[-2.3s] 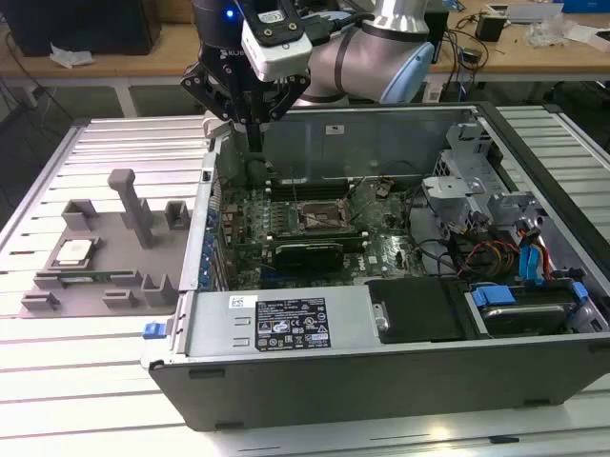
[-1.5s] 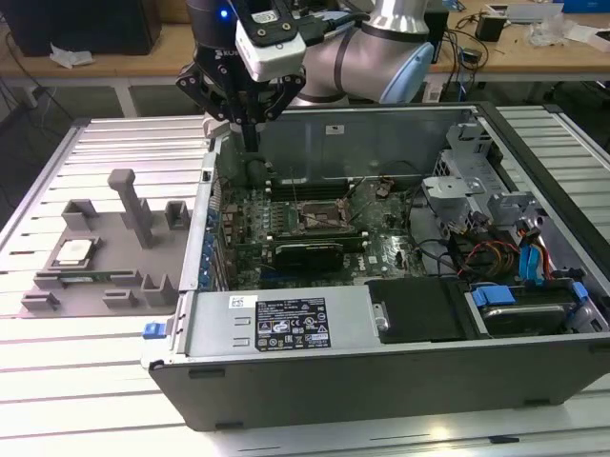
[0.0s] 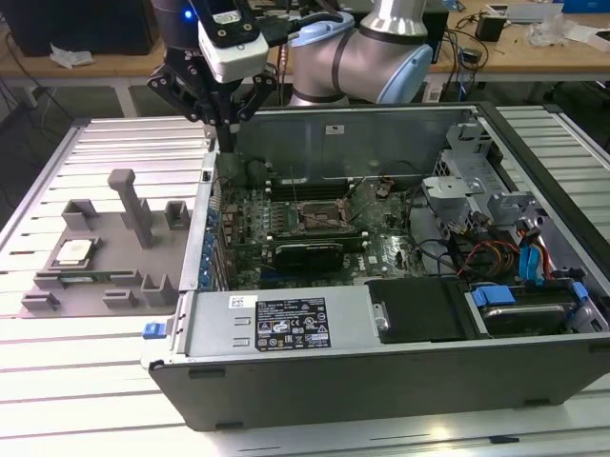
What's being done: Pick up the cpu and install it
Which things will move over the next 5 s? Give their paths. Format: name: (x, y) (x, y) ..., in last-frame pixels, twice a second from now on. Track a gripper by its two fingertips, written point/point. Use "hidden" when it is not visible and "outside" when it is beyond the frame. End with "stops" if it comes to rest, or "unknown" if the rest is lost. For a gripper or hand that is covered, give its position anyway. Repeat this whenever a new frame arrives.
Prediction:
gripper: (228, 157)/(228, 157) (223, 157)/(223, 157) (219, 157)/(219, 157) (212, 158)/(211, 158) (205, 158)/(204, 158) (197, 158)/(197, 158) (189, 159)/(189, 159) (180, 159)/(179, 159) (172, 159)/(171, 159) (163, 159)/(163, 159) (154, 159)/(154, 159)

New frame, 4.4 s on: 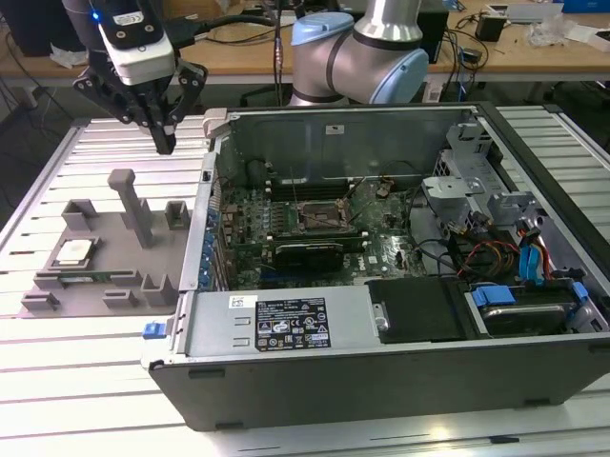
gripper: (166, 159)/(165, 159) (156, 159)/(156, 159) (146, 159)/(145, 159) (139, 159)/(138, 159) (130, 159)/(130, 159) (122, 159)/(121, 159) (115, 160)/(114, 160) (103, 163)/(103, 163) (98, 163)/(98, 163) (92, 164)/(92, 164) (88, 167)/(88, 167)

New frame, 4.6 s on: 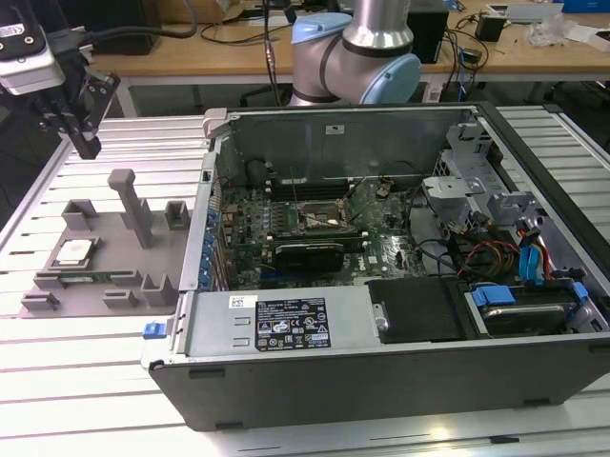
gripper: (91, 165)/(90, 165) (88, 169)/(87, 169) (86, 174)/(85, 174) (80, 175)/(79, 175) (72, 176)/(72, 176) (67, 177)/(67, 177) (62, 179)/(62, 179) (59, 181)/(59, 181) (62, 187)/(62, 187) (65, 193)/(64, 193) (64, 197)/(64, 197)

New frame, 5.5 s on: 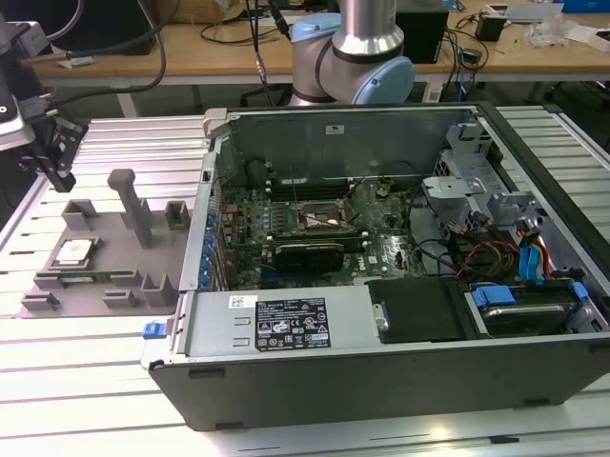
gripper: (64, 197)/(64, 197) (64, 198)/(64, 198) (64, 198)/(64, 198) (63, 199)/(62, 199) (59, 202)/(59, 202) (58, 205)/(57, 205) (59, 212)/(58, 212) (60, 217)/(60, 217) (59, 224)/(59, 224) (59, 228)/(58, 228) (60, 236)/(59, 236)

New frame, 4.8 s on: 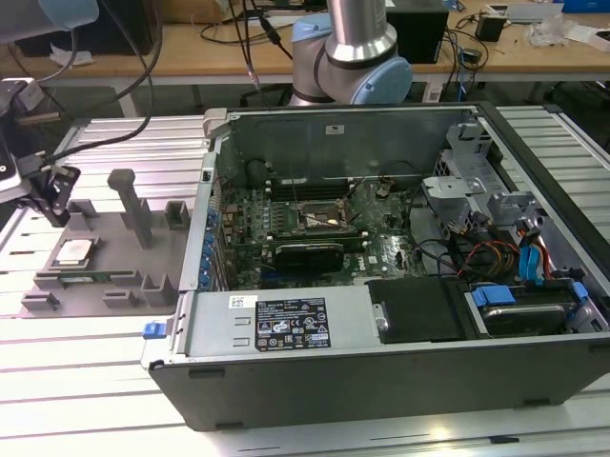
gripper: (59, 233)/(58, 233) (61, 239)/(61, 239) (63, 246)/(63, 246) (65, 250)/(65, 250) (68, 254)/(67, 254) (68, 257)/(68, 257) (68, 258)/(68, 258) (68, 258)/(68, 258) (77, 257)/(59, 258) (84, 255)/(50, 258) (85, 256)/(50, 259)

